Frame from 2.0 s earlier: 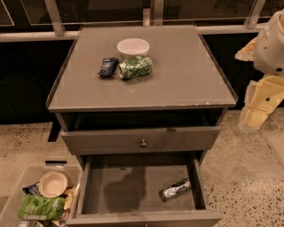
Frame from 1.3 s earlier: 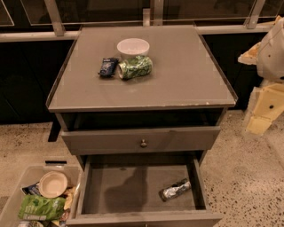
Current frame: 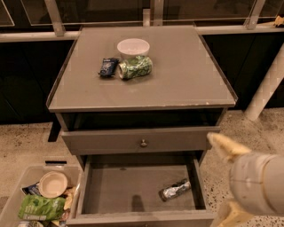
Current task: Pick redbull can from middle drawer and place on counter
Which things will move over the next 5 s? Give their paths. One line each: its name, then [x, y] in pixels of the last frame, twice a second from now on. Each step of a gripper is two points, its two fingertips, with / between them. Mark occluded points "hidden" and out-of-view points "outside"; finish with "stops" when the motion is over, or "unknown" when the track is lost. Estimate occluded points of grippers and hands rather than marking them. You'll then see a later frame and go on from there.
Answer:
robot gripper: [209, 135]/[211, 225] [188, 179]/[199, 225] [191, 218]/[206, 225] [192, 214]/[207, 225] [194, 204]/[209, 225] [194, 192]/[209, 225] [194, 181]/[209, 225] [187, 161]/[201, 216] [184, 154]/[196, 205] [179, 154]/[191, 202] [171, 158]/[182, 200]

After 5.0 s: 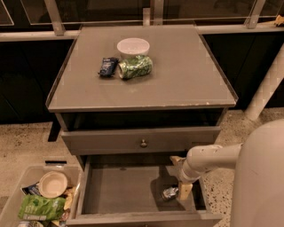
silver Red Bull can: [176, 190] [176, 190] [176, 191] [176, 193] [176, 193] [176, 193] [176, 192] [176, 192] [177, 188] [179, 177] [180, 160]
robot gripper: [171, 158]/[182, 200] [173, 165]/[183, 208] [170, 171]/[181, 211] [166, 173]/[180, 213] [167, 178]/[177, 208] [167, 184]/[173, 203] [168, 185]/[173, 201] [168, 185]/[173, 201] [170, 181]/[175, 198] [171, 170]/[177, 188] [172, 154]/[178, 172]

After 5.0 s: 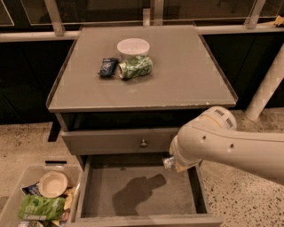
silver Red Bull can: [180, 160] [181, 138] [182, 115] [182, 99] [180, 97] [177, 102] [175, 107] [175, 106] [175, 102] [177, 92] [180, 68]
robot gripper: [172, 154]/[178, 172] [172, 131]/[177, 150] [171, 108]/[175, 128] [170, 92]/[174, 112] [168, 90]/[171, 111] [168, 96]/[171, 116] [167, 101]/[171, 121] [167, 99]/[171, 119] [167, 96]/[170, 116] [167, 85]/[170, 106] [170, 61]/[173, 82]

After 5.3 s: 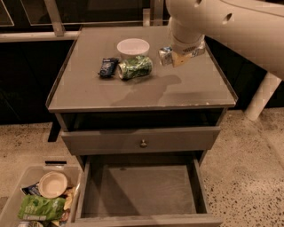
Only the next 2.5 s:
silver Red Bull can: [182, 52] [181, 69] [181, 75] [180, 75] [180, 74] [174, 79]
robot gripper: [171, 46]/[174, 67] [171, 62]/[175, 83] [171, 68]/[175, 88] [171, 67]/[175, 87] [171, 67]/[174, 86] [167, 54]/[179, 96]

